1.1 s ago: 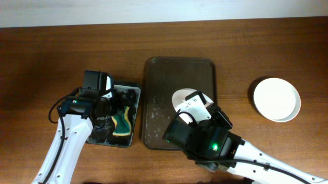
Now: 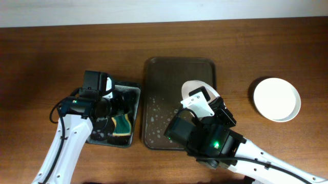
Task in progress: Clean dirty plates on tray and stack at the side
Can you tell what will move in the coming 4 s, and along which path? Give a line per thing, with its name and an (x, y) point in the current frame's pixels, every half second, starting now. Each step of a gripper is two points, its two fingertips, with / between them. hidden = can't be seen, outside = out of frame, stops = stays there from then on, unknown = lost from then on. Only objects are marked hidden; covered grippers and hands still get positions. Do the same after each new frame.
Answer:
white plate: (201, 99) (235, 92) (277, 99) stops
robot's left gripper: (108, 110)/(132, 103) (108, 110)/(132, 103) (108, 110)/(132, 103) (108, 109)/(132, 103) (108, 109)/(132, 103) (108, 109)/(132, 103) (80, 111)/(111, 113) (97, 115)/(123, 119) (97, 115)/(123, 119)
robot's right gripper: (221, 99)/(221, 99) (295, 95)/(295, 95) (274, 75)/(288, 85) (222, 116)/(247, 108) (216, 126)/(241, 112) (211, 121)/(236, 109) stops

